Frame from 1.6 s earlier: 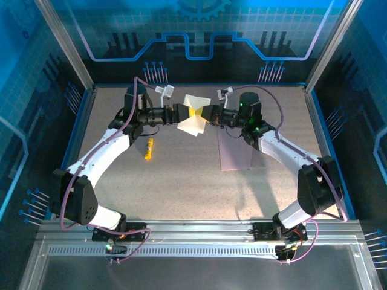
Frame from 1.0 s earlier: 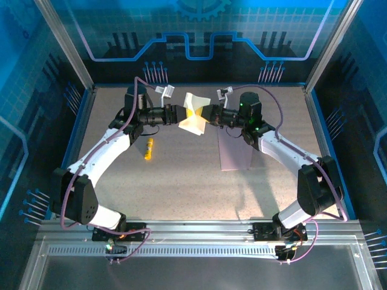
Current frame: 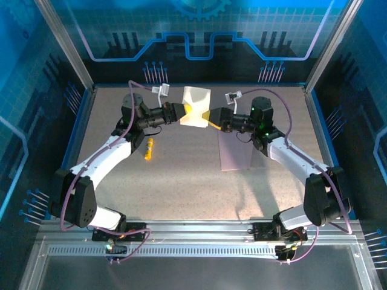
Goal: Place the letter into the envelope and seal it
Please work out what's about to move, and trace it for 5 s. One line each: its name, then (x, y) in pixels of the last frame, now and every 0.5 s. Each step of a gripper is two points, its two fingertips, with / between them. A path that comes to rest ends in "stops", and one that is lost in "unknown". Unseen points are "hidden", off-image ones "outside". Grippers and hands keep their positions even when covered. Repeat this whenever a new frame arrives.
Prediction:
cream folded letter: (195, 107) (193, 108) (191, 110) (190, 111) (189, 113) (190, 116) (194, 119) (214, 124) (236, 135) (250, 142) (253, 143)
robot's left gripper: (191, 108)/(191, 108) (191, 105)/(191, 105) (186, 102)/(187, 101) (180, 95)/(181, 94) (181, 95)/(181, 95) (183, 99)/(183, 99) (182, 105)/(184, 103) (178, 116)/(191, 116) (199, 136)/(213, 135) (214, 137)/(214, 137) (215, 145)/(215, 145)
robot's right gripper: (204, 116)/(207, 120) (200, 115)/(200, 117) (200, 117)/(200, 117) (195, 124)/(195, 124) (195, 124)/(195, 125) (193, 116)/(193, 117) (195, 116)/(195, 116) (221, 121)/(222, 121) (243, 137)/(244, 137) (251, 138)/(252, 138) (252, 140)/(253, 140)

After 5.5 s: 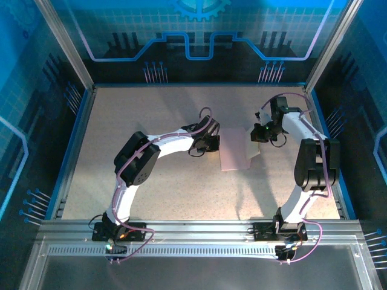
cream folded letter: (253, 143) (250, 145) (249, 147) (249, 149) (246, 150) stops
robot's left gripper: (215, 147)/(215, 147) (216, 148)/(216, 148) (217, 148)/(217, 148) (217, 149)/(217, 149) (218, 149)/(218, 149) (218, 149)/(218, 149) (218, 150)/(218, 150) (218, 150)/(218, 150) (218, 150)/(218, 150) (221, 155)/(221, 155) (221, 155)/(221, 155)
robot's right gripper: (252, 140)/(252, 140) (250, 143)/(251, 143) (250, 145)/(250, 145) (251, 149)/(252, 149) (248, 148)/(248, 148) (243, 147)/(243, 147) (242, 146)/(242, 146) (242, 145)/(246, 147) (244, 149)/(251, 152) (242, 147)/(248, 149) (239, 145)/(241, 146)

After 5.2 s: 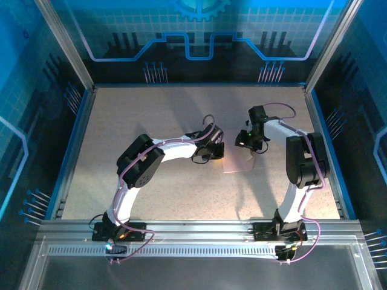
robot's right gripper: (238, 145)/(245, 148) (244, 145)/(253, 148) (249, 150)/(253, 151) (252, 153)/(252, 154) (248, 152)/(248, 152) (246, 150)/(246, 151) (244, 150)/(245, 151) (242, 148)/(243, 149) (245, 149)/(249, 152) (244, 149)/(250, 152) (239, 148)/(244, 151)

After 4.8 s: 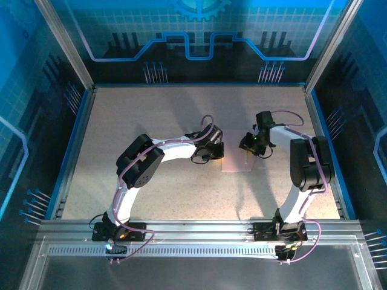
robot's left gripper: (221, 155)/(221, 155) (221, 156)/(221, 156) (221, 156)/(221, 156) (220, 155)/(221, 155) (216, 149)/(221, 149) (190, 140)/(209, 138) (146, 138)/(166, 133) (139, 145)/(160, 142) (141, 149)/(162, 147) (141, 151)/(161, 149) (141, 151)/(160, 150)
robot's right gripper: (241, 148)/(247, 151) (237, 148)/(243, 150) (237, 146)/(244, 149) (240, 141)/(248, 144) (241, 135)/(252, 140) (243, 128)/(262, 133) (233, 131)/(252, 134) (207, 137)/(227, 135) (204, 139)/(224, 137) (204, 141)/(224, 139) (204, 142)/(224, 141)

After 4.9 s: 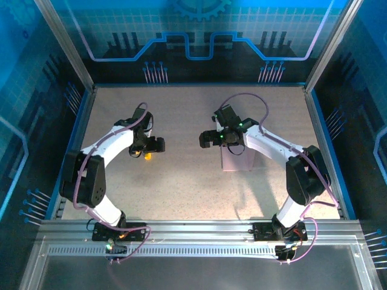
yellow glue stick: (149, 150) (149, 150) (149, 150) (149, 150) (149, 150) (160, 147) (172, 145) (183, 142) (184, 143) stops
robot's left gripper: (141, 151)/(160, 150) (142, 147)/(160, 147) (143, 149)/(157, 149) (145, 150)/(155, 151) (146, 150)/(153, 151) (148, 149)/(152, 149) (160, 137)/(164, 137) (184, 142)/(186, 143) (186, 141)/(188, 143) stops
robot's right gripper: (204, 142)/(224, 141) (204, 142)/(224, 141) (206, 141)/(225, 140) (206, 142)/(225, 141) (205, 142)/(225, 141) (207, 142)/(226, 141) (208, 136)/(226, 137) (192, 130)/(205, 130) (192, 130)/(201, 131) (189, 131)/(197, 132) (188, 131)/(195, 132)

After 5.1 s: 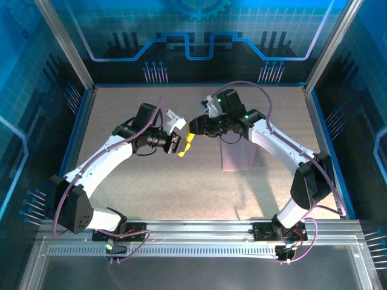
yellow glue stick: (186, 145) (186, 145) (186, 146) (187, 146) (187, 146) (187, 146) (187, 146) (187, 147) (187, 141) (187, 130) (186, 120)
yellow glue stick cap: (190, 136) (190, 136) (201, 130) (212, 124) hidden hidden hidden hidden hidden hidden hidden
robot's left gripper: (187, 144)/(189, 146) (187, 143)/(189, 145) (187, 143)/(189, 145) (188, 145)/(190, 147) (188, 145)/(190, 147) (188, 145)/(190, 147) (188, 145)/(190, 147) (188, 146)/(190, 147) (188, 146)/(190, 148) (190, 135)/(193, 136) (190, 118)/(192, 117)
robot's right gripper: (188, 131)/(195, 132) (188, 131)/(194, 132) (189, 131)/(192, 132) (204, 123)/(207, 124) (246, 129)/(249, 130) (270, 147)/(273, 149) (273, 150)/(277, 154) (272, 150)/(278, 156) (269, 141)/(279, 150) (246, 125)/(266, 133) (224, 132)/(243, 132)

